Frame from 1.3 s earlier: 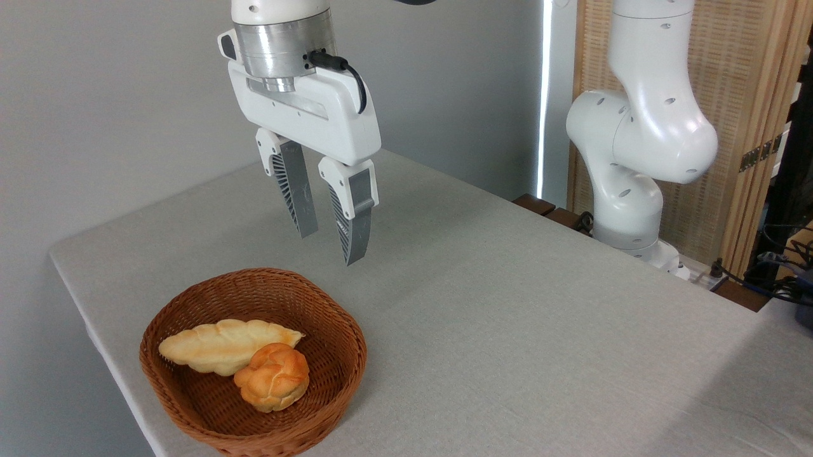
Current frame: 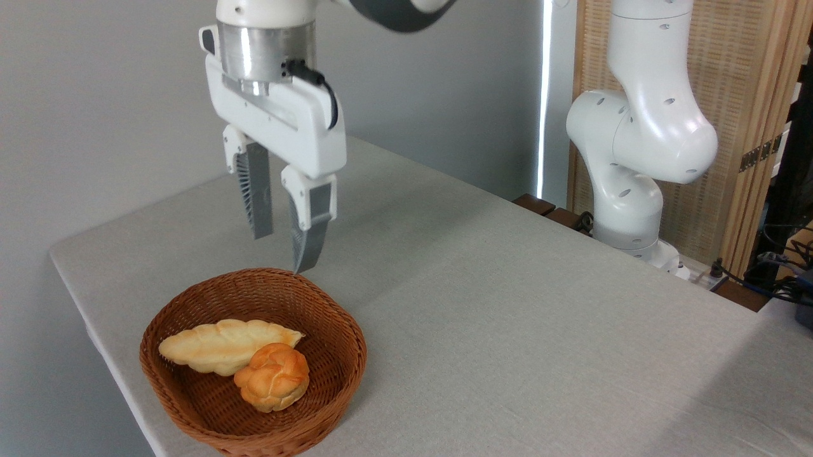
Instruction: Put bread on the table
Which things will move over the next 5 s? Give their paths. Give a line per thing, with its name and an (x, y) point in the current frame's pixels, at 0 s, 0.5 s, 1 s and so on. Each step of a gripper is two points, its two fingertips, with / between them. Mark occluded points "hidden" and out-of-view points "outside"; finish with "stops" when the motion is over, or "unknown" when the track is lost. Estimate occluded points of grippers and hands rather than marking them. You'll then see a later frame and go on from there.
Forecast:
round orange bread roll: (272, 377) (272, 377) (272, 377) (271, 380) (271, 383) (271, 384) (272, 386) (272, 386) (269, 391) (270, 368) (294, 313)
robot gripper: (263, 236)/(304, 270) (257, 287)/(298, 323) (257, 330)/(298, 368) (264, 350)/(307, 388) (268, 368)/(311, 405) (270, 369)/(308, 402) (274, 371)/(304, 397) (274, 371)/(304, 397) (272, 372)/(300, 397) (270, 348)/(298, 373) (294, 292)/(320, 314)

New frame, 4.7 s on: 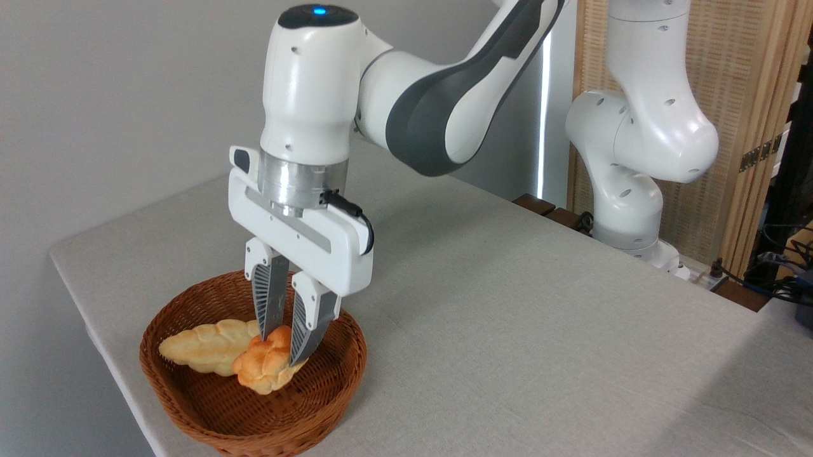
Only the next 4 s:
round orange bread roll: (271, 359) (310, 282) (437, 292) (429, 292) stops
robot gripper: (269, 339)/(297, 363) (310, 260)/(335, 282) (363, 211)/(384, 228) (353, 210)/(375, 231) (313, 187)/(351, 222) (300, 193)/(343, 226) (292, 202)/(335, 234) (286, 208)/(328, 241) (288, 212)/(330, 244)

